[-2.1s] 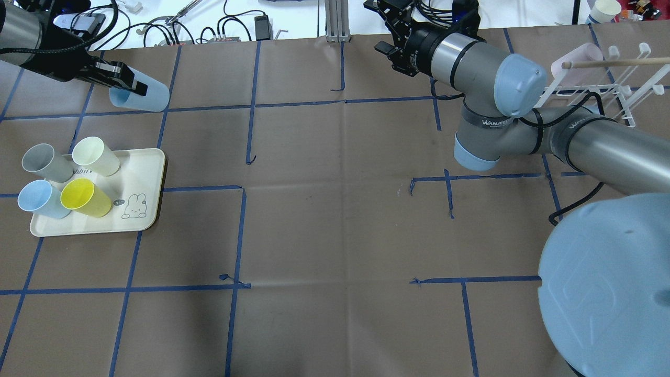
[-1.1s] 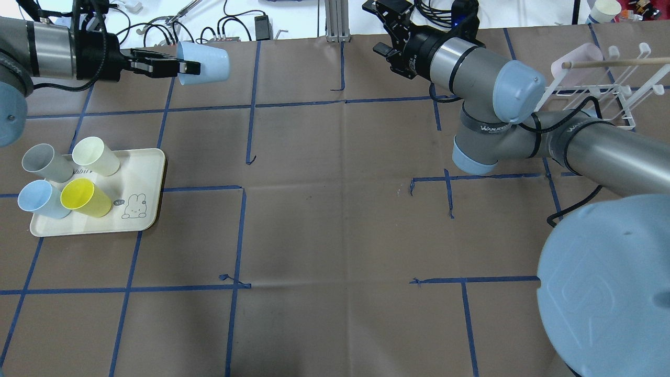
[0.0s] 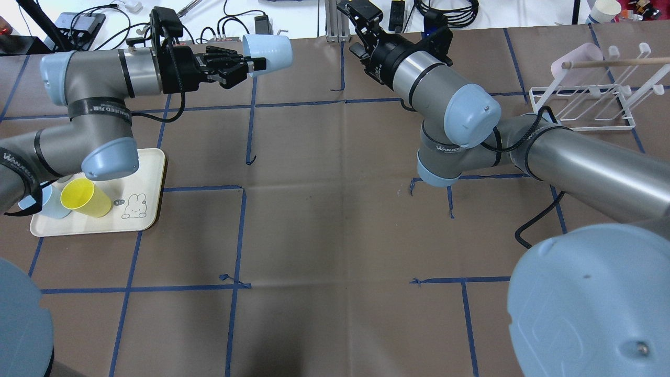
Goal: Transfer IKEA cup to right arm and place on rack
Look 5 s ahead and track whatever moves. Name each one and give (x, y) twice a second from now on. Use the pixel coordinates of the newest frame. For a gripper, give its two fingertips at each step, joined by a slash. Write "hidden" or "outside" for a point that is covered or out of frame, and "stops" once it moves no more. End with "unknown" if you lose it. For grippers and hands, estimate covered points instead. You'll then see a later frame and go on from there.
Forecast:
light blue cup: (268, 53) (280, 75) (288, 84) (289, 83) (289, 81) stops
robot's left gripper: (265, 62)/(266, 63) (279, 88)/(279, 89) (286, 101)/(287, 102) (284, 97)/(285, 97) (284, 89)/(284, 90) stops
robot's right gripper: (343, 5)/(353, 44) (351, 6)/(360, 44) (348, 17)/(352, 55) (349, 15)/(351, 55) (349, 35)/(349, 76) (333, 45)/(332, 87) (321, 47)/(321, 89) (315, 50)/(316, 91) (309, 42)/(310, 83) (306, 43)/(307, 83) (302, 47)/(303, 87)

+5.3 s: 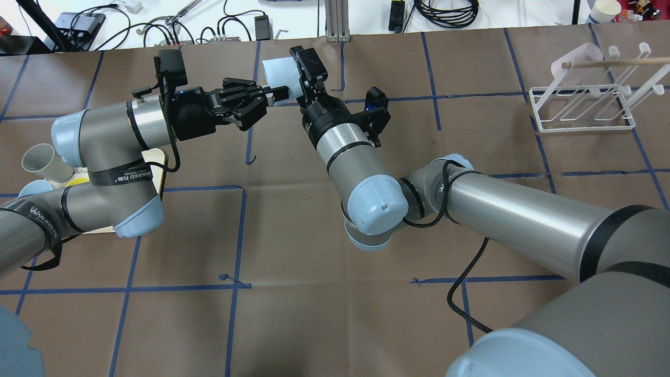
light blue cup: (290, 76) (291, 77) (291, 78) (290, 76) (286, 76) (285, 79) (300, 70) (339, 51) (402, 35) (481, 38) (557, 42)
robot's left gripper: (288, 90)/(289, 91) (289, 90)/(290, 91) (290, 91)/(290, 91) (290, 90)/(290, 91) (288, 87)/(291, 90) (271, 77)/(284, 92) (234, 71)/(251, 82) (196, 74)/(218, 73) (185, 82)/(211, 72) (189, 86)/(223, 74) (182, 97)/(220, 85)
robot's right gripper: (297, 50)/(299, 90) (291, 53)/(294, 93) (291, 52)/(294, 89) (290, 54)/(292, 84) (284, 57)/(287, 86) (286, 56)/(289, 85) (295, 52)/(298, 82) (340, 23)/(344, 53) (395, 16)/(409, 36) (463, 27)/(486, 32) (543, 34)/(570, 32)

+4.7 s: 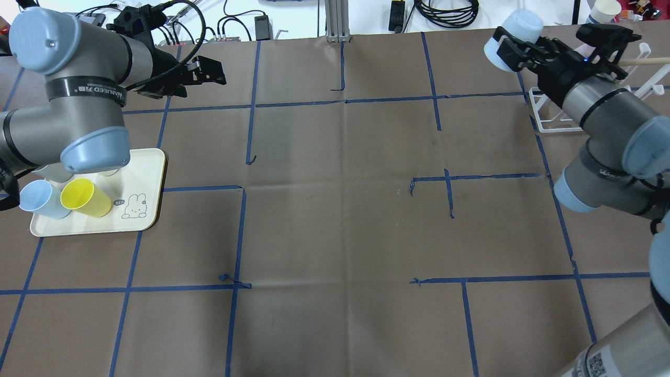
light blue cup: (514, 40) (589, 43) (625, 37) (654, 28) (669, 18) (667, 21) (660, 25) (652, 27) (648, 28) (646, 33) (646, 35)
robot's left gripper: (187, 91)/(223, 79) (174, 101)/(215, 89) (143, 110)/(192, 98) (130, 124)/(182, 113) (137, 126)/(190, 118) (141, 133)/(193, 127) stops
robot's right gripper: (496, 31)/(521, 32) (574, 39)/(600, 35) (624, 44)/(652, 37) (652, 22)/outside (667, 7)/outside (661, 11)/outside (651, 17)/outside (642, 21)/(667, 14) (636, 25)/(660, 18) (633, 28)/(658, 21) (633, 30)/(657, 24)

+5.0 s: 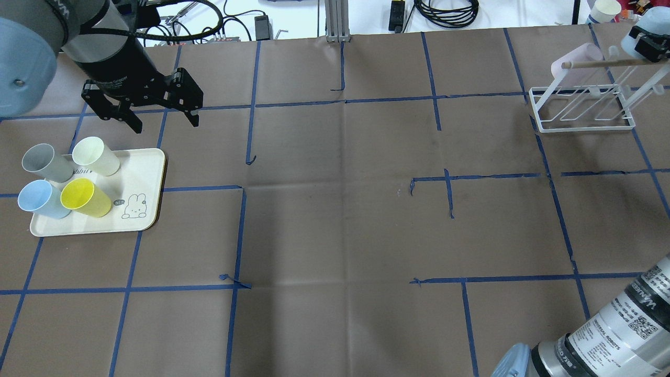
light blue cup: (646, 35) (640, 43) (633, 52) (628, 60) stops
robot's right gripper: (633, 30)/(657, 24) (630, 33)/(655, 27) (629, 35)/(662, 28) (633, 32)/(666, 24) (650, 12)/outside (653, 3)/outside (618, 32)/(656, 33) (587, 85)/(620, 90) (581, 103)/(619, 112) (585, 80)/(629, 87) (516, 82)/(568, 81)

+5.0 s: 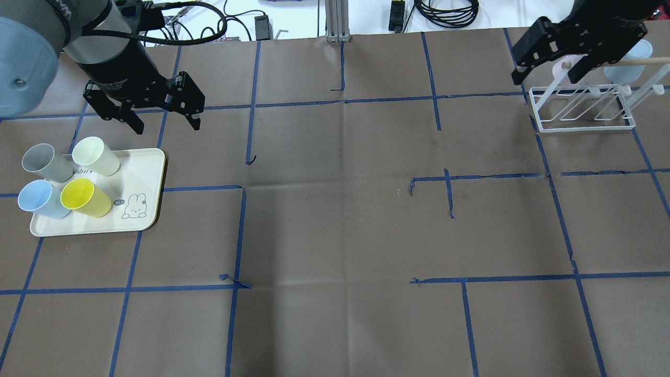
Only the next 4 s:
robot's right gripper: (516, 82)/(568, 81) (445, 107)/(497, 99) (417, 137)/(469, 127) (435, 141)/(493, 140) (452, 157)/(511, 158) stops

